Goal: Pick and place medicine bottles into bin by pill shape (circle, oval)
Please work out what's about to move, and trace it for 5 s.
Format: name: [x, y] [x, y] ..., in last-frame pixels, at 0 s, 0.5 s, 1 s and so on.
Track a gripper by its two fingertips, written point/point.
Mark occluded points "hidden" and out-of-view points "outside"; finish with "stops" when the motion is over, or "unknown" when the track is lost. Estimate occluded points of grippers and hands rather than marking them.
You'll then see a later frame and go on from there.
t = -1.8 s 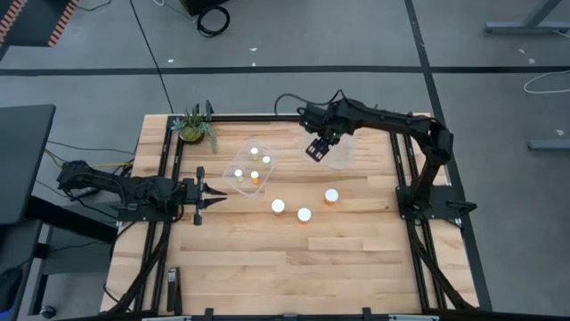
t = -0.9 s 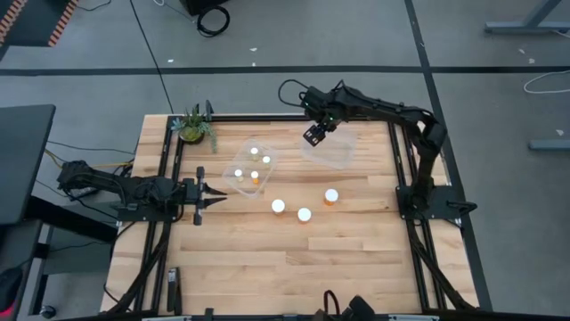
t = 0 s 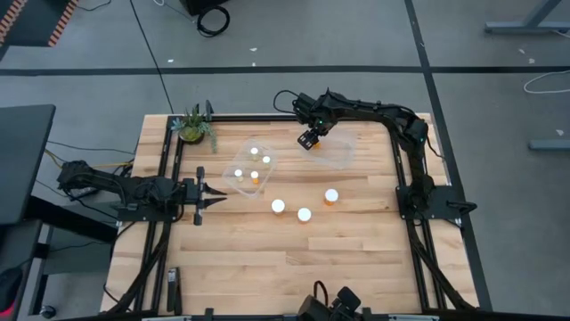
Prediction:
robot's right gripper: [312, 141]/[320, 134] [310, 141]/[319, 133] [310, 140]/[319, 131] [308, 141]/[318, 131] [313, 148]/[322, 137] [298, 162]/[305, 148] [300, 189]/[305, 174] [289, 195]/[295, 181] [280, 193]/[286, 179] [272, 200]/[277, 185] [271, 206]/[274, 191]

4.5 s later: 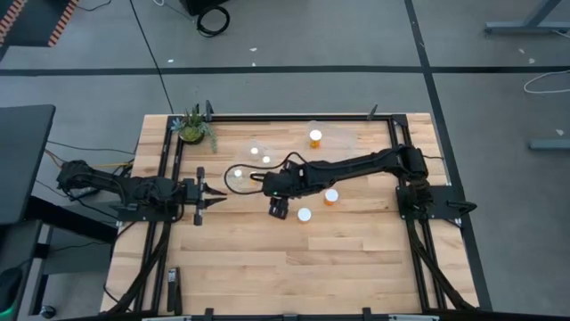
robot's right gripper: [272, 200]/[277, 185] [271, 206]/[274, 191] [273, 214]/[276, 195] [276, 216]/[280, 197] [275, 212]/[279, 198] [277, 210]/[281, 197] [281, 200]/[285, 187] [285, 190]/[290, 177] [293, 186]/[298, 173] [305, 176]/[312, 164] [320, 154]/[329, 144]

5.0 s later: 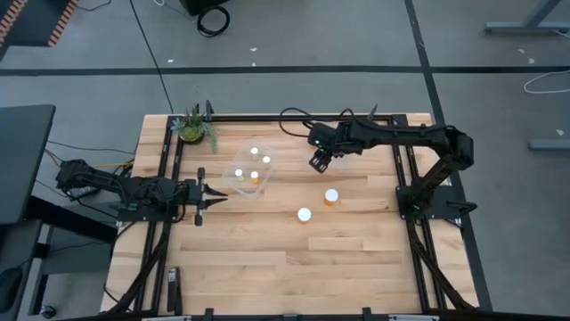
robot's right gripper: [320, 154]/[329, 144] [323, 147]/[332, 138] [326, 142]/[336, 134] [330, 148]/[340, 141] stops

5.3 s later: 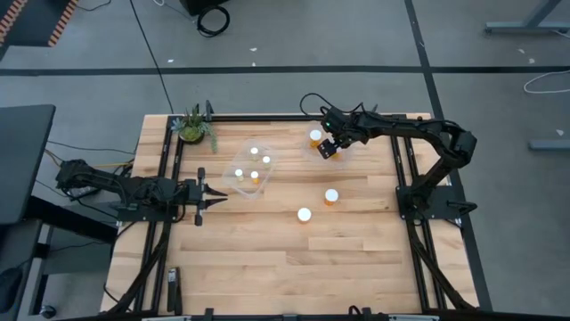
robot's right gripper: [327, 148]/[340, 140] [327, 145]/[340, 137] [325, 143]/[338, 134] [317, 150]/[328, 139] [310, 168]/[321, 156] [309, 182]/[320, 168] [301, 205]/[309, 190] [293, 217]/[300, 201] [294, 218]/[301, 201] [297, 219]/[304, 201] [298, 222]/[303, 204]

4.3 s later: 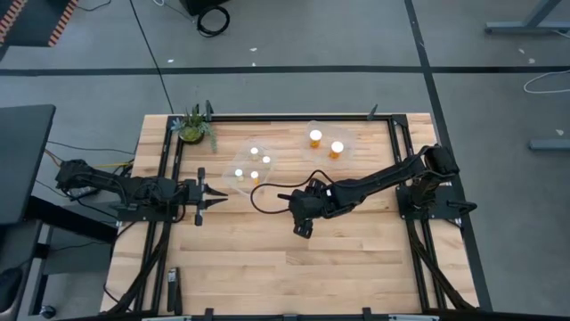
robot's right gripper: [295, 218]/[301, 201] [298, 220]/[305, 202] [300, 223]/[305, 205] [301, 222]/[306, 205] [301, 220]/[305, 207] [301, 216]/[305, 204] [299, 207]/[304, 194] [301, 192]/[307, 180] [304, 183]/[310, 171] [309, 171]/[316, 159] [315, 157]/[323, 146]

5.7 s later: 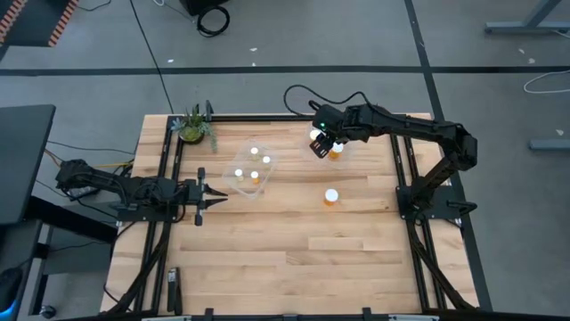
robot's right gripper: [322, 140]/[332, 131] [323, 143]/[333, 135] [319, 148]/[328, 141] [317, 152]/[326, 145] [318, 153]/[326, 146] [318, 154]/[327, 147] [318, 154]/[327, 146] [317, 154]/[328, 146] [314, 149]/[324, 140] [306, 166]/[314, 155] [303, 182]/[311, 169]

